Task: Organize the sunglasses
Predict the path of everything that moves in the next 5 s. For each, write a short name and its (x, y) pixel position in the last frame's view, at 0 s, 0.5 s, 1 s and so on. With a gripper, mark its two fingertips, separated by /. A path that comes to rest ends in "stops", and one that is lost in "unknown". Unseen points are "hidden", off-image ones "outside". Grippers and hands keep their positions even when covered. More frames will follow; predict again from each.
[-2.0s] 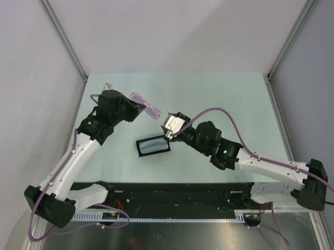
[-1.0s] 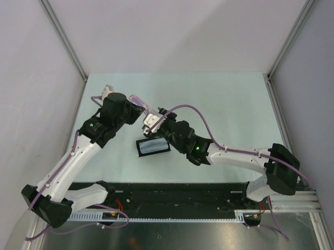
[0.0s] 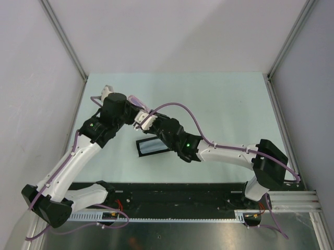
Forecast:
pink sunglasses with purple lenses: (142, 107) (142, 106) (143, 106) (147, 109) (153, 116) (158, 130) (162, 146) (163, 154) (163, 156) stops
robot's left gripper: (143, 109)/(143, 109) (143, 110)/(144, 108) (138, 112)/(145, 105) (121, 99)/(133, 90) (148, 99)/(156, 111) (156, 119)/(158, 129) (158, 128)/(160, 136) (163, 148)/(166, 153) (162, 151)/(164, 153) stops
robot's right gripper: (148, 115)/(152, 110) (148, 113)/(151, 110) (150, 113)/(152, 110) (154, 114)/(156, 111) (163, 115)/(165, 112) (167, 134)/(168, 131) (171, 148)/(171, 146) (170, 155)/(170, 152) stops

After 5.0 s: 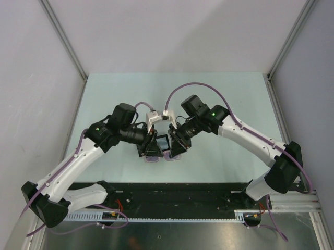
pink sunglasses with purple lenses: (162, 157) (162, 156) (162, 157) (161, 156) (159, 148) (155, 136) (142, 133) (124, 132) (122, 133) stops
robot's left gripper: (162, 152)/(164, 155) (161, 152)/(163, 156) (161, 153)/(162, 154) (162, 155)/(162, 155) (160, 149)/(160, 149) (159, 136)/(159, 136) (143, 130)/(143, 130) (123, 129)/(123, 129) (121, 130)/(121, 130) stops
robot's right gripper: (170, 156)/(170, 154) (169, 154)/(169, 151) (169, 154)/(169, 152) (167, 154)/(168, 148) (174, 145)/(178, 131) (188, 126)/(198, 118) (178, 122)/(190, 118) (158, 132)/(166, 120) (149, 143)/(150, 130) (152, 144)/(153, 135) (152, 142)/(153, 136)

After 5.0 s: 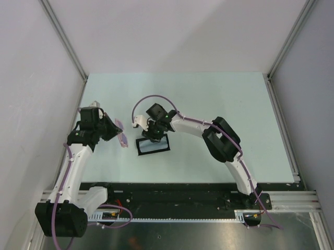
pink sunglasses with purple lenses: (121, 133) (121, 133) (122, 133) (124, 133) (127, 133) (139, 128) (147, 126) (151, 128) (154, 134) (156, 134) (158, 134)
black folding glasses case: (153, 145) (153, 140) (158, 136) (159, 134) (159, 134) (159, 134) (156, 135) stops
robot's left gripper: (121, 130)/(121, 130) (121, 130)/(121, 130) (121, 130)/(121, 130) (123, 129)/(123, 129) (125, 130)/(125, 130) (139, 126)/(139, 126) (149, 123)/(149, 123) (153, 126)/(153, 126) (155, 131)/(155, 131) (156, 131)/(156, 131) (158, 132)/(158, 132)
robot's right gripper: (152, 142)/(153, 136) (155, 137)/(157, 134) (165, 133)/(168, 131) (164, 139)/(173, 136) (166, 132)/(172, 131) (177, 131)/(182, 130) (169, 141)/(173, 140) (175, 140)/(179, 140) (179, 136)/(183, 136) stops

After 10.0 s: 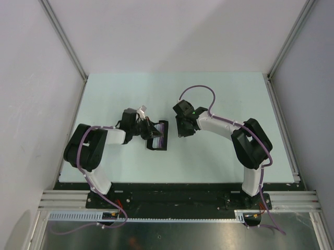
robot's left gripper: (162, 135)/(162, 135) (160, 137)/(162, 135) (159, 137)/(162, 135) (159, 136)/(161, 135) (161, 135)/(161, 135) (163, 136)/(163, 136) (161, 137)/(164, 135) (160, 136)/(165, 134) (158, 136)/(165, 133) (155, 134)/(162, 130) (144, 121)/(153, 118)

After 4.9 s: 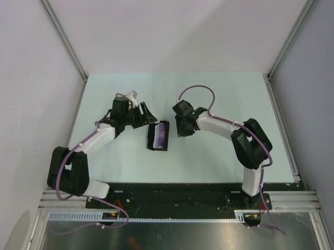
black folding glasses case: (158, 135) (158, 135) (159, 135) (161, 135) (162, 135) (163, 136) (165, 136) stops
robot's left gripper: (147, 123)/(156, 120) (135, 131)/(140, 127) (143, 140)/(147, 137) (148, 137)/(153, 135) (155, 137)/(159, 135) (158, 139)/(164, 137) (160, 139)/(166, 137) (162, 139)/(167, 137) (162, 139)/(168, 137) (160, 136)/(170, 133) (147, 118)/(163, 118)
robot's right gripper: (179, 136)/(183, 136) (172, 136)/(178, 135) (172, 134)/(176, 134) (173, 135)/(177, 135) (173, 137)/(177, 136) (172, 137)/(177, 136) (172, 135)/(178, 135) (172, 135)/(177, 134) (172, 135)/(177, 135) (171, 133)/(180, 132) (175, 121)/(187, 121)

